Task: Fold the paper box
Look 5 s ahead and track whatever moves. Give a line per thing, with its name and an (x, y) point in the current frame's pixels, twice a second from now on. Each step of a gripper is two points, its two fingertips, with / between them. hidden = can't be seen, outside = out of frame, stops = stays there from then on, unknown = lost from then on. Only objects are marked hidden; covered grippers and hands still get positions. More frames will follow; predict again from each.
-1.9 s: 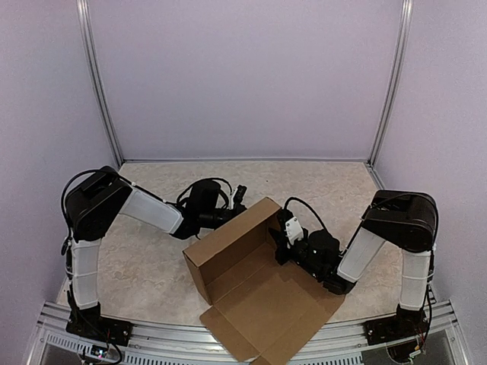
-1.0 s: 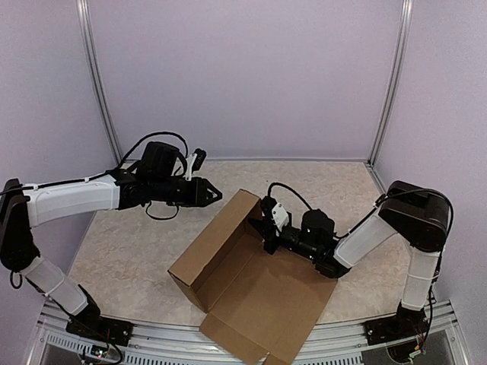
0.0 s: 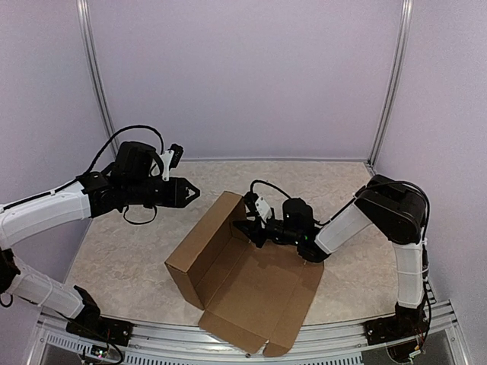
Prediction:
brown cardboard box: (245, 275) (245, 275) (245, 275) (245, 275) (245, 275) (245, 275) (244, 274) (242, 272) (242, 272) (240, 270) (241, 257)
robot's left gripper: (188, 192)/(199, 193) (188, 191)/(199, 192) (185, 185)/(197, 186) (184, 178)/(196, 180) (195, 186)/(207, 188) (203, 199)/(214, 200) (202, 210)/(213, 211) (202, 212)/(213, 213) (203, 212)/(213, 213) (202, 212)/(213, 213) (192, 204)/(203, 205)
robot's right gripper: (234, 223)/(239, 218) (240, 230)/(249, 217) (266, 219)/(280, 204) (305, 237)/(323, 230) (316, 266)/(332, 267) (311, 268)/(323, 273) (311, 266)/(321, 272) (310, 254)/(316, 261) (306, 262)/(313, 268) (303, 259)/(305, 261) (299, 233)/(299, 233)

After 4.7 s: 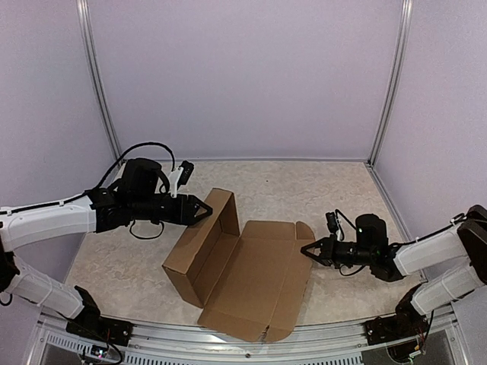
brown cardboard box: (239, 268) (242, 247) (246, 237) (254, 235) (267, 227) (280, 220) (286, 220) (284, 230) (284, 236) stops
robot's left gripper: (201, 210)/(211, 211) (179, 193)/(191, 194) (158, 179)/(170, 181) (144, 179)/(155, 182) (142, 181)/(153, 184) (143, 184)/(154, 186) (145, 187)/(156, 190) (151, 190)/(162, 192) (156, 191)/(169, 193) (157, 188)/(177, 191) (182, 203)/(206, 219)
robot's right gripper: (302, 250)/(302, 250) (298, 215)/(298, 215) (301, 184)/(301, 184) (294, 164)/(294, 164) (263, 171)/(263, 171) (252, 172)/(252, 172) (252, 176)/(252, 176) (252, 202)/(252, 201) (254, 228)/(254, 203) (276, 222)/(284, 193) (308, 209)/(325, 187)

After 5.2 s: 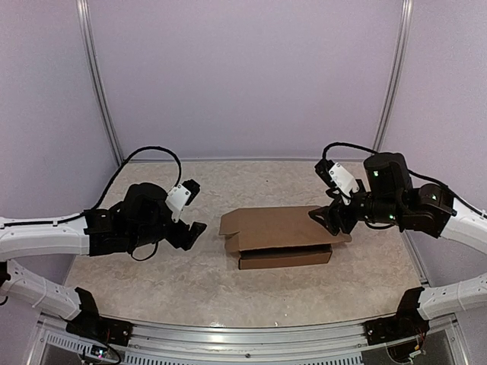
brown cardboard box: (283, 236) (283, 236) (283, 236) (283, 236) (283, 236) (283, 236) (283, 236) (285, 247) (272, 249) (263, 241) (260, 238)
robot's left gripper: (183, 208)/(205, 227) (199, 226)/(213, 251) (212, 224)/(223, 246) (218, 229)/(225, 246) (221, 229)/(226, 243) (220, 227)/(225, 239) (224, 233)/(225, 236) (223, 229)/(223, 229) (211, 222)/(211, 223) (201, 224)/(201, 224) (197, 223)/(198, 223)
robot's right gripper: (311, 214)/(328, 193) (310, 214)/(326, 195) (310, 216)/(326, 197) (307, 218)/(322, 200) (306, 219)/(321, 202) (307, 218)/(322, 201) (309, 218)/(324, 202) (318, 211)/(335, 198) (331, 207)/(349, 199) (329, 217)/(345, 209) (329, 208)/(341, 194)

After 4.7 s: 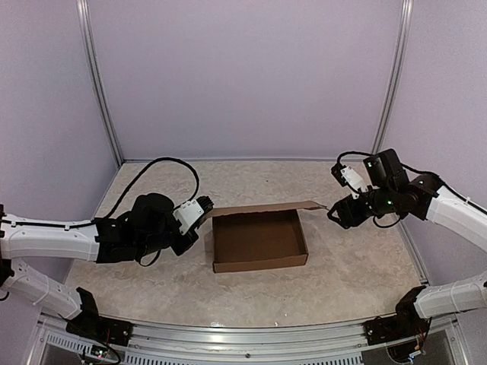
brown cardboard box: (260, 238) (260, 238) (260, 239) (260, 238) (260, 235) (259, 231) (260, 227) (266, 221) (269, 224) (272, 225) (275, 227)
robot's left gripper: (198, 223)/(198, 223) (197, 223)/(198, 223) (198, 223)/(198, 223) (198, 223)/(198, 223) (198, 225)/(198, 225) (200, 221)/(200, 221) (210, 207)/(210, 208) (217, 206)/(217, 206) (224, 205)/(224, 205) (226, 208)/(227, 208) (227, 216)/(227, 216)
robot's right gripper: (329, 215)/(345, 205) (332, 209)/(342, 195) (327, 208)/(333, 197) (320, 214)/(324, 205) (319, 212)/(321, 207) (320, 208)/(320, 208) (319, 199)/(319, 199) (319, 195)/(319, 195) (316, 196)/(316, 196) (315, 194)/(315, 194) (319, 212)/(319, 212)

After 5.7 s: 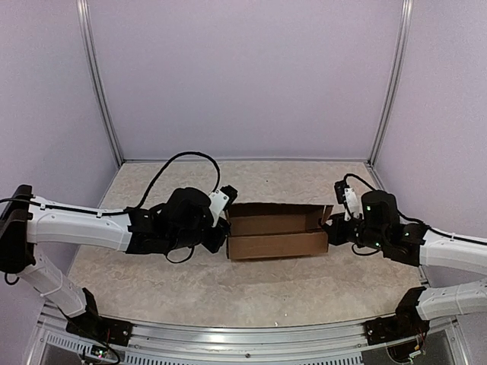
robot's left gripper: (229, 226)/(229, 226) (224, 219)/(224, 219) (225, 220)/(225, 220) (226, 221)/(226, 221) (229, 223)/(229, 223) (237, 228)/(237, 228) (235, 231)/(243, 237) (222, 226)/(235, 238) (209, 210)/(222, 219) (218, 207)/(233, 217) (220, 208)/(235, 216)
robot's right gripper: (319, 222)/(320, 222) (309, 217)/(310, 217) (308, 229)/(316, 227) (319, 220)/(330, 218) (309, 167)/(309, 167) (282, 175)/(282, 175) (278, 196)/(278, 196) (277, 201)/(277, 201) (276, 206)/(276, 206) (276, 216)/(276, 216) (278, 214)/(280, 214)

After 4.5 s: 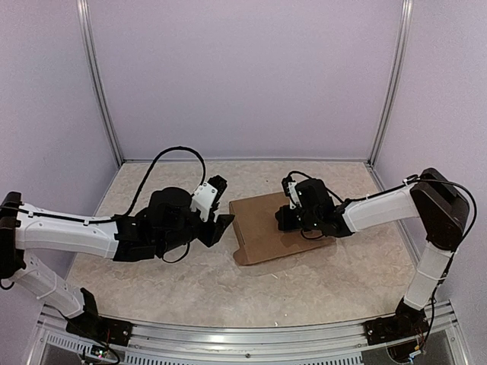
brown cardboard box: (279, 227) (279, 227) (279, 227) (279, 227) (279, 227) (279, 227) (279, 227) (273, 230) (256, 240) stops
robot's left gripper: (218, 206)/(232, 217) (221, 209)/(236, 217) (205, 194)/(233, 205) (189, 172)/(217, 176) (202, 190)/(229, 190) (204, 202)/(230, 198) (209, 210)/(233, 205) (207, 217)/(231, 212) (197, 225)/(221, 219) (188, 236)/(212, 227) (195, 239)/(217, 227)
robot's right gripper: (276, 216)/(276, 216) (277, 215)/(279, 214) (304, 186)/(314, 185) (322, 184)/(344, 184) (307, 202)/(331, 201) (312, 205)/(325, 206) (312, 207)/(317, 208) (310, 208)/(311, 208) (291, 217)/(291, 217) (286, 218)/(291, 219) (291, 217)/(291, 217)

